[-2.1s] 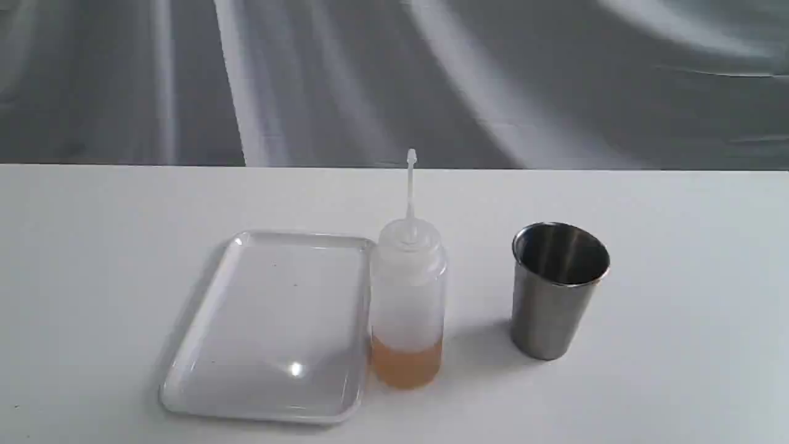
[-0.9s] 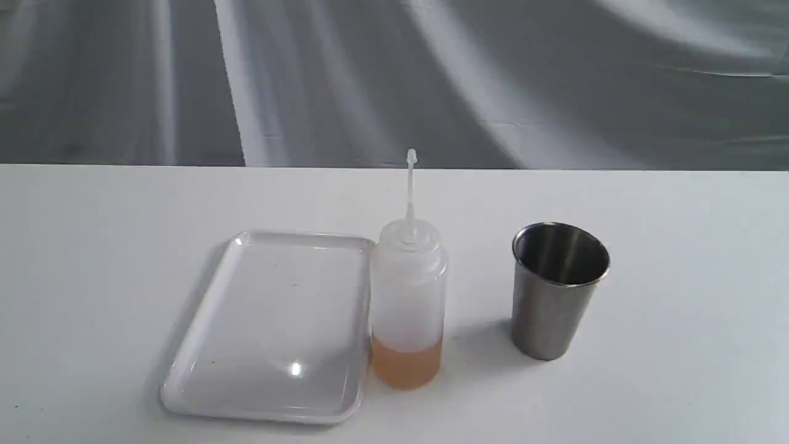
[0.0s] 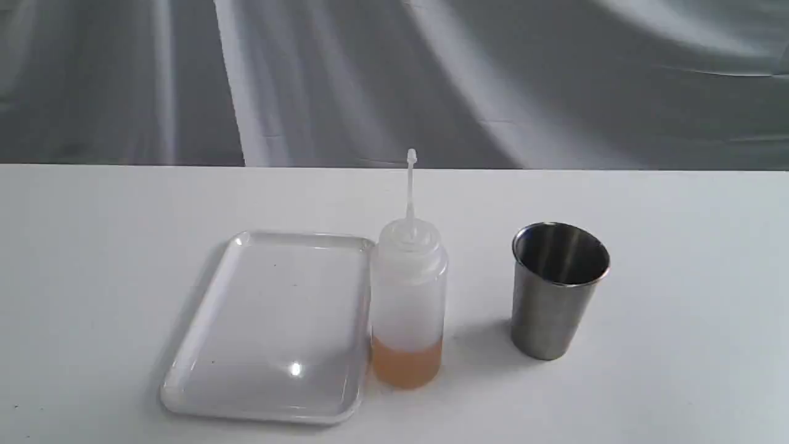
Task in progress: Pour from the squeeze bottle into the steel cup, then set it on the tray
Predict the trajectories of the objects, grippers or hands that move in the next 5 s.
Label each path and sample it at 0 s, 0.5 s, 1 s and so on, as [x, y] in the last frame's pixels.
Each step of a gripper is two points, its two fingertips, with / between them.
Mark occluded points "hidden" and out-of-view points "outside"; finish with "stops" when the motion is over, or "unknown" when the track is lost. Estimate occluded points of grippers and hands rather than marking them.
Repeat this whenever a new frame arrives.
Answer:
robot's right gripper: outside outside outside outside outside outside outside outside [602, 207]/[602, 207] [525, 261]/[525, 261] [486, 293]/[486, 293]

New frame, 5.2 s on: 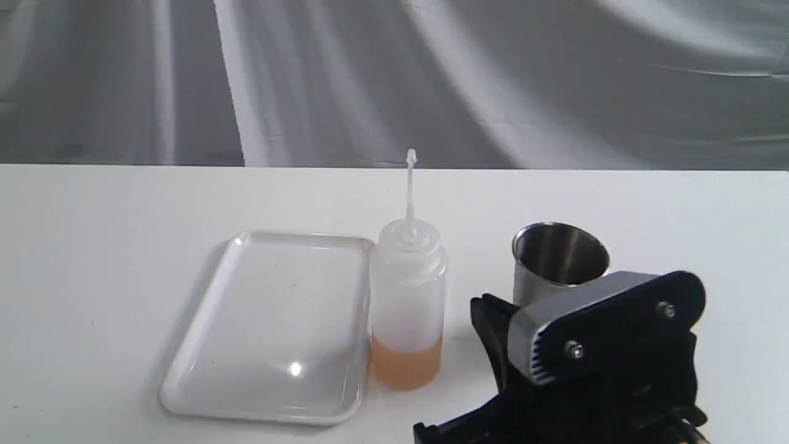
robot's right gripper: [480, 312]/[480, 312] [445, 334]/[460, 328] [365, 382]/[485, 319] [357, 370]/[472, 305] [382, 374]/[488, 316] [357, 348]/[462, 288] [369, 366]/[470, 310] [366, 323]/[466, 276] [360, 314]/[454, 268] [364, 318]/[454, 277] [343, 314]/[431, 270]

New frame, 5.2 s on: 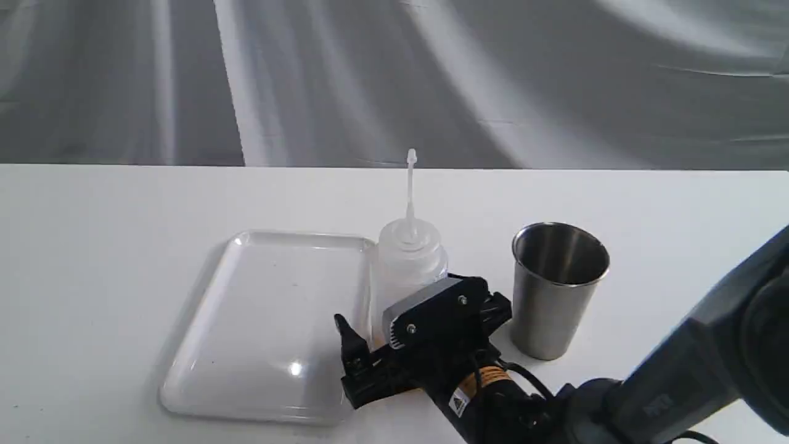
translucent squeeze bottle: [408, 300] [407, 300] [402, 292] [404, 227] [435, 124] [495, 91] [555, 58] [573, 70] [546, 88] [566, 105] [633, 125]
robot's right gripper: [343, 321]/[429, 276] [347, 323]/[425, 280] [359, 317]/[417, 285] [351, 237]/[414, 201] [380, 126]/[457, 84] [500, 56]/[595, 2] [514, 64]/outside [512, 63]/[610, 13] [462, 91]/[556, 33] [421, 100]/[511, 26] [499, 191]/[579, 123]

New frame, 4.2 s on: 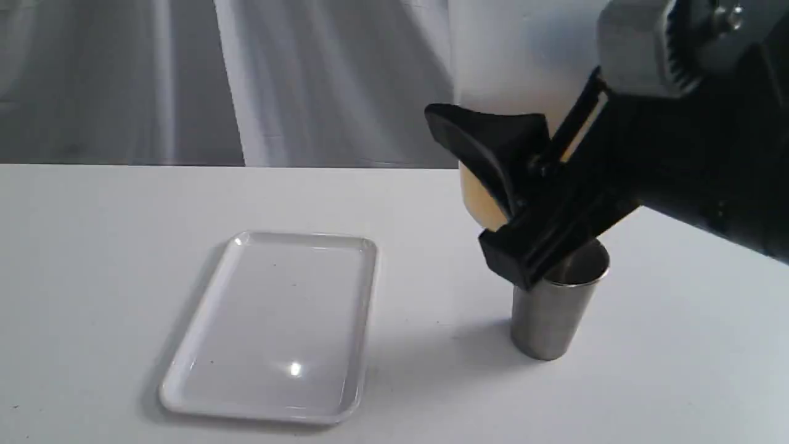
translucent squeeze bottle: [526, 94] [593, 113] [659, 133] [702, 150] [710, 163] [708, 166] [709, 158] [708, 171] [692, 195] stops
robot's right gripper: [443, 112]/[531, 33] [405, 131]/[492, 58] [606, 171]/[696, 101] [678, 211]/[755, 142] [700, 221]/[777, 160] [711, 223]/[765, 154] [743, 213]/[784, 137] [746, 211]/[762, 131] [739, 229]/[736, 153] [751, 223]/[738, 147] [757, 222]/[737, 147]

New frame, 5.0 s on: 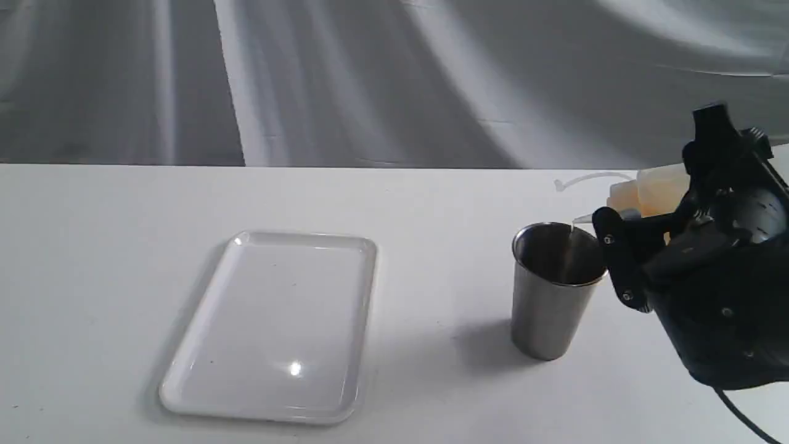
translucent squeeze bottle: [688, 197] [689, 197] [688, 197] [691, 190] [715, 162] [756, 117] [663, 101] [549, 130] [485, 142] [442, 171] [357, 208]
robot's right gripper: [758, 221]/[736, 147] [762, 220]/[736, 147] [759, 221]/[739, 146] [730, 230]/[742, 155] [721, 213]/outside [707, 137]/outside [580, 118]/[678, 74] [454, 189]/[533, 133] [370, 141]/[455, 67] [347, 225]/[421, 155] [291, 246]/[357, 193]

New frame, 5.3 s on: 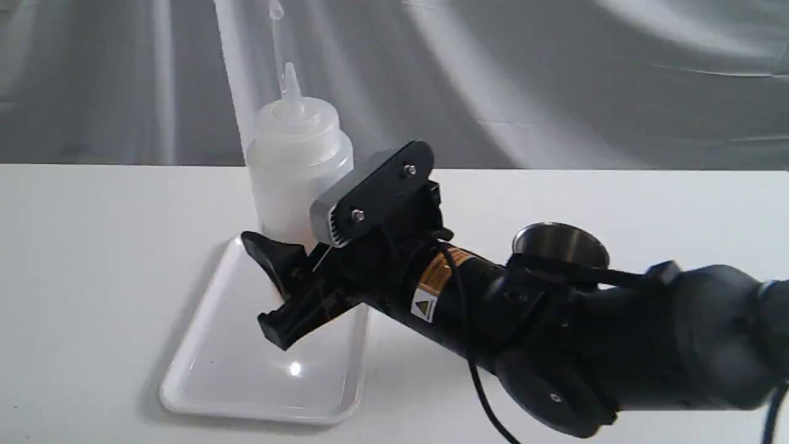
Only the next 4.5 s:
translucent squeeze bottle: [303, 202] [267, 225] [252, 243] [247, 250] [254, 252] [257, 261] stops
robot's right gripper: [251, 239]/[313, 192] [218, 240]/[275, 201] [214, 273]/[266, 235] [210, 271]/[262, 236] [221, 265]/[274, 233] [225, 276]/[276, 242] [226, 280]/[277, 245] [217, 284]/[284, 239] [212, 290]/[290, 239] [207, 292]/[287, 244]

